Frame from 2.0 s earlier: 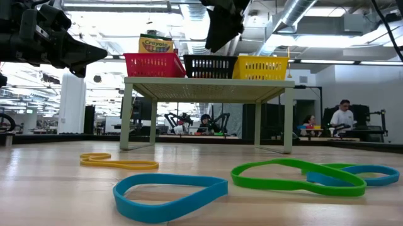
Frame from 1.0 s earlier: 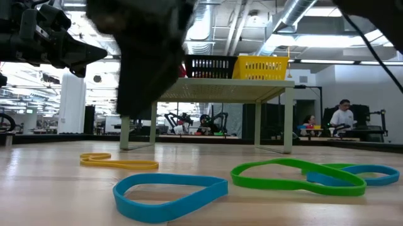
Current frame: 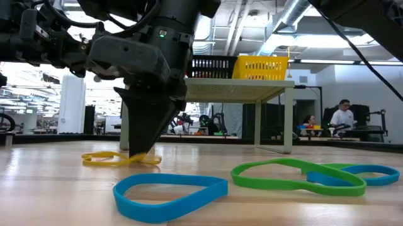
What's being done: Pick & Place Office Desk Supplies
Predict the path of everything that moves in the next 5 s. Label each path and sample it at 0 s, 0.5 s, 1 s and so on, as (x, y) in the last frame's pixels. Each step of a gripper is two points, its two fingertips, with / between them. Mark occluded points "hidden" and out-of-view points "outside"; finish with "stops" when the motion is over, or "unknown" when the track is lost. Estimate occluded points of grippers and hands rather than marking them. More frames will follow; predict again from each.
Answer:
thin yellow rubber band: (121, 159) (125, 158) (139, 127) (212, 50) (212, 55) (211, 59) hidden hidden hidden hidden hidden
robot's right gripper: (142, 172)/(143, 171) (148, 156)/(148, 156) (169, 92)/(169, 92) (202, 15)/(202, 15) (213, 30)/(213, 30) (218, 42)/(218, 42) (224, 64)/(224, 63) (220, 48)/(223, 49) (227, 8)/(229, 16) outside (349, 61)/(329, 61)

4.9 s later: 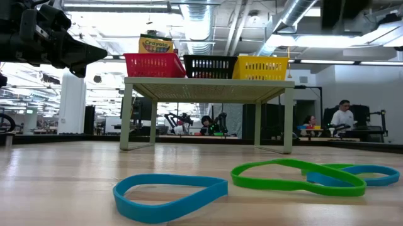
green rubber band: (336, 170) (336, 170) (336, 170) (336, 170) (335, 163) (332, 146) (330, 128) (288, 59) (245, 24) (210, 43) (210, 64)
robot's left gripper: (107, 54)/(107, 54) (107, 54)/(107, 54) (107, 54)/(107, 54) (107, 52)/(107, 52) (107, 52)/(107, 52) (107, 52)/(107, 52) (107, 52)/(107, 52) (107, 52)/(107, 52) (107, 52)/(107, 52) (107, 46)/(107, 46) (108, 43)/(107, 43)
robot's right gripper: (340, 25)/(323, 32) (359, 62)/(341, 68) (378, 95)/(355, 108) outside/(359, 176) (376, 184)/(357, 178) (370, 183)/(360, 180) (364, 169)/(363, 169) (297, 34)/(297, 34) (248, 46)/(248, 46) (217, 44)/(217, 44) (213, 65)/(214, 65)

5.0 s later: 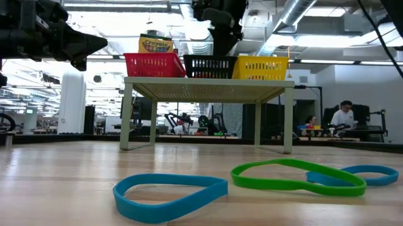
blue rubber band: (353, 176) (353, 176) (353, 176) (353, 176) (353, 176) (353, 176) (353, 176) (353, 176) (360, 173) (377, 173) (360, 137)
robot's left gripper: (108, 43)/(107, 43) (108, 43)/(107, 42) (108, 43)/(107, 42) (108, 43)/(107, 42) (107, 54)/(107, 54) stops
robot's right gripper: (213, 65)/(214, 65) (214, 56)/(217, 56) (217, 51)/(219, 51) (221, 52)/(223, 52) (225, 51)/(227, 51) (255, 6)/(257, 14) (296, 39)/(285, 51) (355, 115)/(321, 119) outside/(357, 180) (401, 198)/(390, 194) (395, 137)/(394, 137)

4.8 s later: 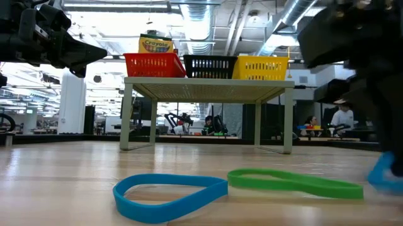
blue rubber band: (388, 174) (318, 82) (263, 9) hidden hidden hidden hidden hidden hidden hidden hidden
green rubber band: (295, 183) (295, 183) (295, 183) (295, 183) (295, 183) (295, 183) (295, 183) (295, 183) (295, 183) (295, 183) (299, 161)
robot's right gripper: outside (324, 58)/(324, 59) (236, 20)/(236, 21) (208, 56)/(208, 56) (206, 72)/(206, 72) (201, 67)/(205, 67) (204, 57)/(210, 59) (210, 14)/(210, 36) (279, 103)/(265, 116) (359, 219)/(319, 193) (322, 219)/(309, 204)

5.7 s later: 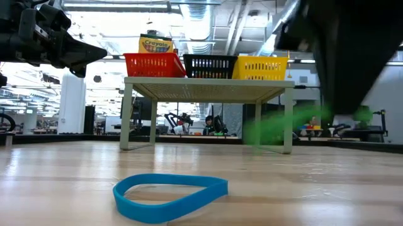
robot's right gripper: (336, 133)/(336, 133) outside (218, 31)/(218, 31) (218, 56)/(218, 56) (211, 64)/(211, 64) (213, 72)/(214, 73) (211, 72)/(216, 73) (218, 70)/(224, 69) (222, 68)/(226, 68) (207, 21)/(211, 33) (188, 16)/(198, 50)

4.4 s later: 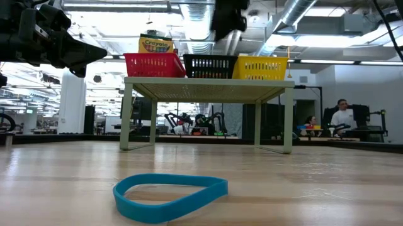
blue rubber band: (170, 198) (170, 198) (170, 198) (170, 198) (170, 198) (170, 198) (165, 172) (161, 147) (156, 122) hidden (207, 13)
robot's right gripper: (212, 36)/(215, 44) (192, 11)/(199, 35) (213, 88)/(205, 125) (203, 132)/(192, 132) (223, 180)/(199, 160) (240, 225)/(207, 186) (203, 210)/(190, 187) (196, 197)/(195, 195) (184, 133)/(184, 133) outside (215, 8)/(215, 8)

